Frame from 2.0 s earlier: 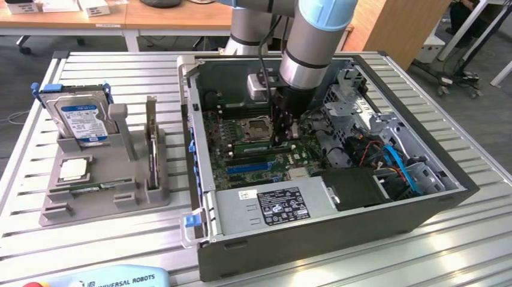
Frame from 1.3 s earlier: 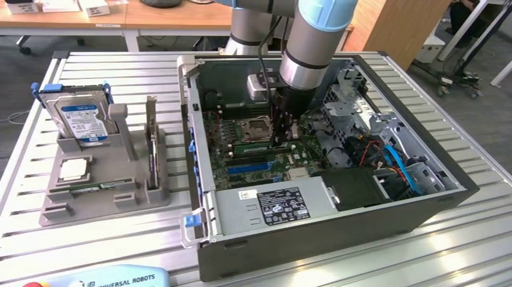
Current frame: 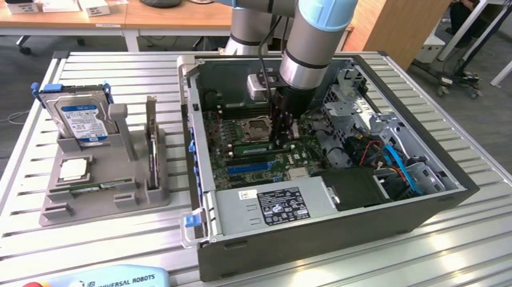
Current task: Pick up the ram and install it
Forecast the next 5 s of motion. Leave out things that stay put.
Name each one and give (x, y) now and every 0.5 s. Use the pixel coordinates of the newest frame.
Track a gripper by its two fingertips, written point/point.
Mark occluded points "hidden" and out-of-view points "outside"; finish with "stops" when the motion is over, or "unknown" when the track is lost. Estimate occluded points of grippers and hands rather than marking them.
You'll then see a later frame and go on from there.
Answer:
black robot gripper: (277, 149)/(274, 140) (277, 147)/(275, 137) (278, 144)/(276, 135) (278, 141)/(276, 132) (279, 140)/(277, 131) (280, 138)/(277, 129) stops

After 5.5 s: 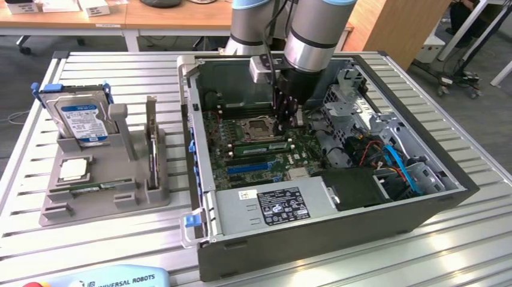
black robot gripper: (279, 135)/(278, 132) (281, 135)/(281, 131) (284, 134)/(283, 131) (286, 134)/(285, 131) (288, 134)/(287, 131) (289, 134)/(288, 131) (289, 135)/(289, 131) stops

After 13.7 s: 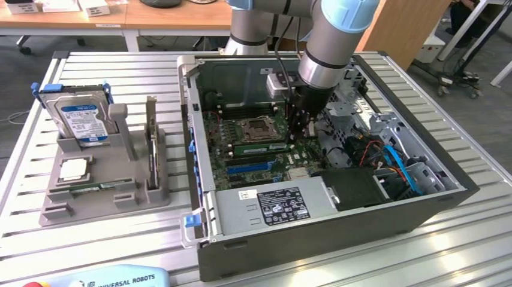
black robot gripper: (290, 144)/(290, 141) (291, 143)/(290, 140) (291, 141)/(290, 138) (292, 140)/(291, 136) (292, 138)/(291, 135) (287, 139)/(286, 135) (279, 140)/(278, 137) (268, 141)/(267, 138) (262, 141)/(262, 138) (260, 142)/(259, 139) (257, 142)/(256, 139)

